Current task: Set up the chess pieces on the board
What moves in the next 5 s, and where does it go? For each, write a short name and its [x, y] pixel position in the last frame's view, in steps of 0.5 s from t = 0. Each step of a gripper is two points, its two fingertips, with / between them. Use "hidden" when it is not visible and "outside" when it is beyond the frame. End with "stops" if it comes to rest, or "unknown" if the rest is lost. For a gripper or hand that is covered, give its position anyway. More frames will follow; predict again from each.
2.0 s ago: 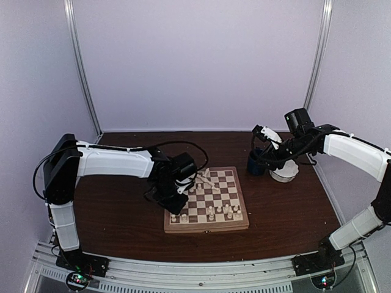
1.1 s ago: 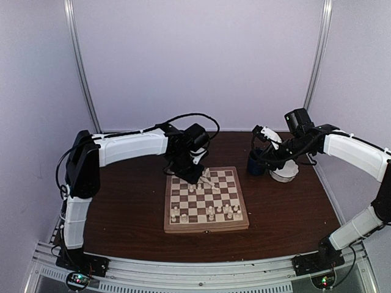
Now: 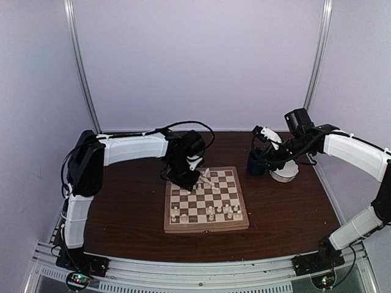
white pawn: [189, 191] [185, 204] [184, 209] stops
white pawn: [199, 186] [199, 186] [199, 186] [199, 186] [199, 186] [199, 186] [199, 186] [196, 188] [193, 199] [193, 206] [193, 211]
robot's left gripper: [189, 189]/[191, 190] [186, 203]/[188, 204] [185, 207]/[186, 208] [185, 208]/[187, 209] [183, 206]/[188, 209] [195, 182]/[202, 186] [196, 182]/[203, 185] [199, 185]/[200, 186] [193, 194]/[195, 196] [194, 203]/[196, 204] [194, 209]/[195, 210]

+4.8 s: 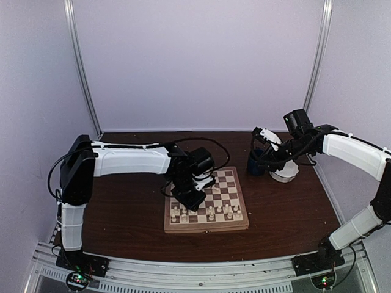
white bishop: hidden hidden hidden hidden [201, 178] [200, 178] [199, 178] [199, 178] [198, 180] [196, 182] [193, 184]
tall white chess piece: hidden hidden [209, 182] [209, 182] [209, 182] [206, 183] [205, 184] [205, 184] [206, 185] [202, 188] [198, 191]
white chess piece: hidden hidden hidden hidden hidden [206, 173] [206, 174] [205, 175] [205, 175] [203, 178] [201, 180]
robot's left gripper: [194, 209]/[196, 210] [192, 209]/[195, 212] [197, 196]/[203, 201] [198, 174]/[206, 177] [200, 172]/[208, 175] [203, 175]/[207, 176] [205, 174]/[205, 174] [202, 164]/[207, 166] [201, 176]/[205, 177] [202, 178]/[204, 179] [206, 175]/[206, 175]
robot's right gripper: [256, 166]/[260, 159] [256, 166]/[260, 159] [256, 166]/[260, 160] [256, 166]/[260, 160] [255, 168]/[260, 161] [255, 168]/[260, 162] [255, 168]/[260, 162] [241, 163]/[245, 159] [240, 161]/[245, 157] [235, 163]/[240, 160] [225, 166]/[230, 166]

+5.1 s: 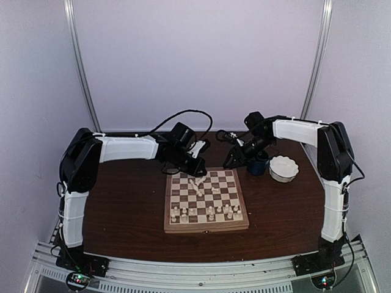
white pawn: [215, 189] [215, 189] [216, 190] [216, 190] [214, 189] [212, 183] [212, 182] [211, 183] [212, 177] [213, 168] [213, 163]
robot's left gripper: [205, 174]/[206, 174] [183, 174]/[188, 175] [186, 178]/[191, 179] [183, 178]/[188, 179] [185, 181]/[190, 182] [198, 185]/[203, 183] [205, 187]/[209, 183] [207, 186]/[210, 183] [209, 184]/[210, 183] [209, 172]/[210, 171] [211, 163]/[211, 162]
robot's right gripper: [224, 168]/[229, 168] [223, 184]/[227, 180] [220, 190]/[222, 183] [218, 194]/[219, 187] [217, 192]/[217, 190] [215, 185]/[215, 183] [213, 185]/[214, 184] [212, 187]/[213, 185] [213, 188]/[213, 185] [225, 156]/[229, 154] [215, 161]/[216, 164]

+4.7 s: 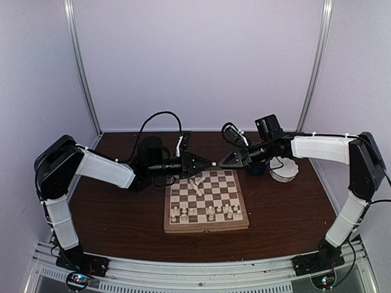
white pawn: [213, 164] [213, 162] [214, 161] [212, 164] [201, 187] hidden hidden hidden hidden hidden hidden
robot's left gripper: [210, 164]/[211, 163] [211, 163]/[212, 162] [211, 162]/[212, 160] [183, 153]/[187, 149] [139, 141]/[147, 138] [126, 150]/[133, 147] [126, 148]/[133, 145] [126, 149]/[133, 146] stops
robot's right gripper: [219, 164]/[221, 166] [214, 161]/[214, 164] [214, 162]/[214, 163] [218, 162]/[219, 162] [203, 191]/[203, 189] [202, 206]/[201, 204] [203, 208]/[203, 205] stops

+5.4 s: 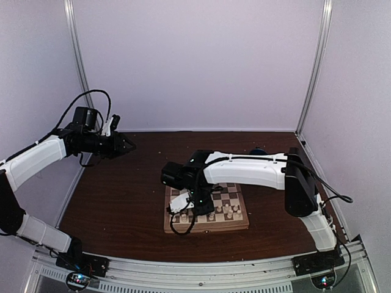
white bishop: hidden [193, 184] [193, 184] [193, 184] [194, 183] [196, 182] [197, 182] [198, 182] [199, 181] [202, 178] [206, 174]
tall white chess piece: hidden [198, 192] [198, 192] [198, 192] [196, 191] [193, 190] [193, 191] [193, 191] [194, 191] [199, 186] [203, 183]
robot's left gripper: [129, 151]/[135, 147] [134, 154]/[140, 151] [164, 171]/[172, 171] [193, 167]/[202, 170] [192, 182]/[199, 186] [193, 181]/[199, 185] [185, 188]/[193, 191] [189, 191]/[191, 192] [194, 193]/[196, 192] [198, 189]/[200, 189] [202, 184]/[204, 184]
robot's right gripper: [204, 211]/[202, 205] [209, 196]/[207, 187] [235, 173]/[237, 165] [227, 173]/[230, 165] [238, 164]/[242, 157] [235, 166]/[239, 160] [235, 167]/[238, 161] [229, 172]/[233, 168] [219, 184]/[224, 183] [216, 183]/[221, 183] [213, 180]/[218, 181]

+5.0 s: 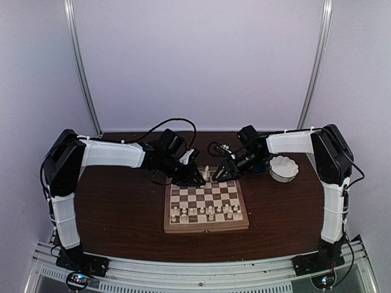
white bishop: [206, 173] [208, 173] [209, 173] [210, 173] [212, 174] [218, 166] [219, 170] [219, 172] hidden hidden [199, 217]
tall white chess piece: [203, 183] [204, 183] [205, 183] [205, 183] [204, 184] [203, 184] [198, 190] [200, 191] [200, 191] [200, 191] hidden
white chess piece: [208, 179] [208, 178] [208, 178] [208, 178] [208, 178] [207, 179] [217, 191] [216, 200] hidden hidden hidden
robot's left gripper: [202, 184]/[204, 184] [204, 185]/[205, 184] [205, 184]/[207, 184] [205, 185]/[207, 184] [204, 185]/[206, 185] [203, 186]/[205, 186] [196, 193]/[198, 193] [194, 192]/[200, 191] stops
robot's right gripper: [214, 179]/[218, 180] [213, 166]/[217, 169] [211, 165]/[212, 167] [210, 165]/[211, 167] [213, 168]/[213, 169] [219, 158]/[219, 158] [218, 164]/[219, 164] [218, 168]/[219, 167] [218, 204]/[218, 202] [208, 207]/[208, 205] [194, 216]/[194, 214]

